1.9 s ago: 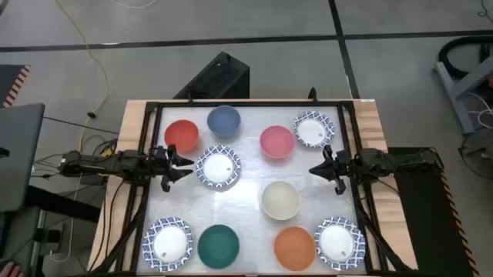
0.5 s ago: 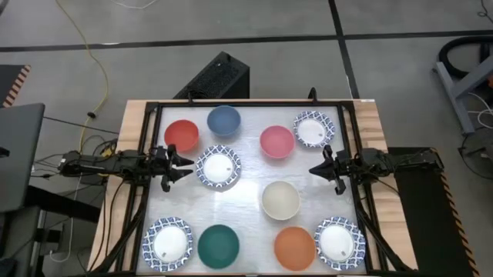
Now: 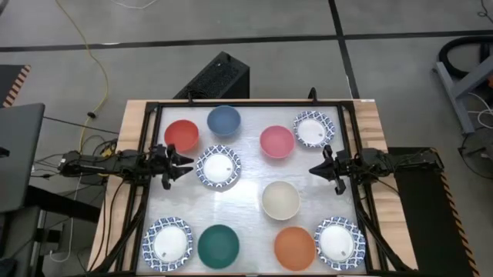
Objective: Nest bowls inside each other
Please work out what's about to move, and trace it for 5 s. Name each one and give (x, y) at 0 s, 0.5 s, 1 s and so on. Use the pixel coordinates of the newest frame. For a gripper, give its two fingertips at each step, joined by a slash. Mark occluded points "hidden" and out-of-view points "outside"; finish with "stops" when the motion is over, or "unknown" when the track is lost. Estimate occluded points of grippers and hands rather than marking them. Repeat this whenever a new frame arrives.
robot's left gripper: (194, 162)/(193, 169) (192, 153)/(192, 158) (190, 148)/(189, 150) (179, 136)/(176, 139) (188, 169)/(189, 174) (175, 199)/(176, 207) (173, 203)/(173, 213) (176, 208)/(176, 221) (176, 215)/(175, 226) (176, 219)/(175, 224) (177, 221)/(177, 221)

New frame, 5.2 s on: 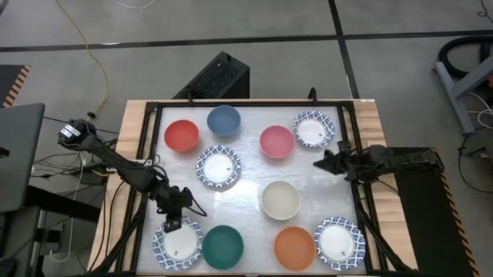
blue patterned paper plate: (178, 243) (179, 237) (205, 189) (210, 155) (216, 151) (219, 149) (219, 150) (225, 146) (222, 153) (220, 160) (220, 163)
green bowl: (223, 247) (237, 246) stops
robot's left gripper: (182, 222)/(182, 222) (178, 216)/(178, 216) (189, 174)/(189, 174) (190, 150)/(190, 150) (196, 147)/(196, 147) (199, 145)/(199, 145) (198, 144)/(200, 145) (188, 147)/(194, 151) (180, 140)/(186, 142) stops
robot's right gripper: (313, 163)/(312, 163) (313, 150)/(313, 149) (279, 146)/(279, 145) (259, 153)/(259, 146) (240, 148)/(242, 139) (235, 150)/(238, 142) (238, 144)/(238, 144) (243, 138)/(243, 138) (235, 147)/(236, 147) (233, 155)/(233, 155) (234, 157)/(235, 156)

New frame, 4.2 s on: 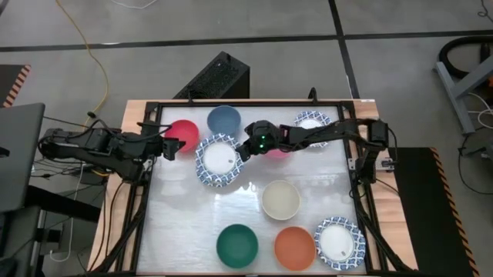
blue patterned paper plate: (220, 158) (220, 161) (220, 165) (219, 168) stops
robot's left gripper: (180, 140)/(186, 142) (180, 139)/(186, 142) (180, 140)/(186, 143) (179, 140)/(186, 143) (180, 143)/(186, 146) (180, 144)/(186, 147) (180, 144)/(186, 148) (181, 144)/(187, 148) (185, 140)/(190, 145) (189, 141)/(195, 147) (192, 143)/(199, 149)
robot's right gripper: (234, 151)/(235, 151) (232, 156)/(233, 156) (234, 158)/(235, 156) (229, 158)/(233, 154) (228, 155)/(232, 151) (240, 151)/(244, 144) (268, 130)/(271, 122) (307, 112)/(310, 105) (332, 123)/(337, 118) (317, 139)/(324, 129) (311, 147)/(316, 134)

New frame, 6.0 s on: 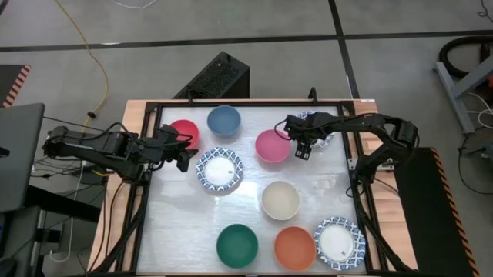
blue patterned paper plate: (313, 129) (313, 129) (313, 129) (313, 129) (310, 129) (309, 115) (286, 116) (262, 123) (243, 127) (234, 127) (231, 130)
robot's left gripper: (192, 144)/(198, 150) (192, 145)/(199, 151) (193, 148)/(199, 154) (193, 146)/(199, 152) (193, 146)/(199, 151) (200, 143)/(205, 149) (209, 138)/(215, 141) (211, 136)/(217, 138) (211, 135)/(217, 136) (208, 132)/(215, 133) (211, 130)/(216, 130)
robot's right gripper: (303, 147)/(307, 135) (299, 148)/(304, 136) (301, 149)/(307, 138) (304, 147)/(307, 142) (305, 144)/(305, 144) (302, 131)/(302, 130) (288, 135)/(288, 134) (277, 144)/(277, 144) (254, 142)/(254, 142) (248, 142)/(248, 142) (243, 144)/(243, 144)

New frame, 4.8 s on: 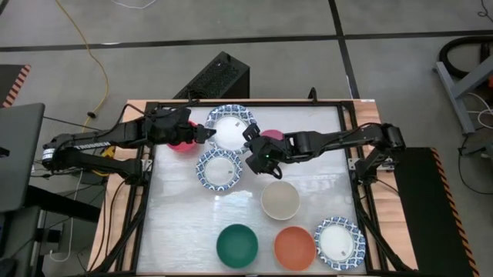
blue patterned paper plate: (230, 129) (231, 131) (232, 132) (235, 133) (236, 134) (234, 133) (227, 130) (215, 128) (203, 126) (210, 140) (216, 152)
robot's left gripper: (210, 130)/(216, 130) (211, 131)/(217, 131) (213, 133)/(217, 133) (219, 135)/(219, 135) (219, 135)/(219, 135) (218, 133)/(219, 133) (213, 129)/(213, 129) (204, 137)/(205, 137) (187, 128)/(187, 128) (194, 141)/(194, 141) (200, 153)/(201, 153)
robot's right gripper: (245, 145)/(245, 144) (243, 146)/(243, 145) (245, 147)/(245, 147) (248, 149)/(248, 148) (247, 150)/(245, 145) (246, 159)/(243, 145) (239, 158)/(237, 143) (261, 127)/(263, 110) (306, 105)/(312, 90) (313, 121)/(319, 110) (309, 125)/(315, 114)

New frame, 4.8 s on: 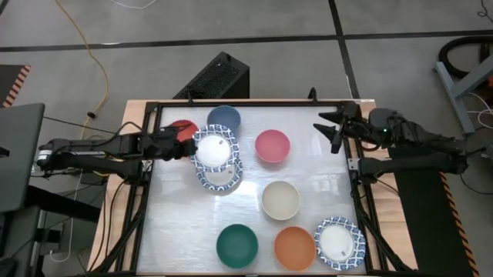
blue patterned paper plate: (215, 148) (219, 158) (220, 163) (222, 169) (220, 168) (220, 167) (220, 169) stops
robot's left gripper: (197, 149)/(198, 149) (203, 158)/(203, 158) (203, 162)/(203, 162) (206, 168)/(206, 168) (204, 168)/(210, 168) (203, 170)/(211, 170) (203, 172)/(211, 172) (202, 165)/(211, 166) (196, 170)/(205, 171) (197, 168)/(206, 169) (199, 161)/(207, 161)
robot's right gripper: (309, 125)/(315, 114) (309, 125)/(314, 115) (305, 127)/(311, 116) (304, 128)/(310, 118) (304, 131)/(310, 120) (305, 146)/(311, 136) (303, 156)/(308, 146) (302, 156)/(308, 146) (312, 164)/(316, 154) (325, 196)/(325, 184) (331, 219)/(328, 206)

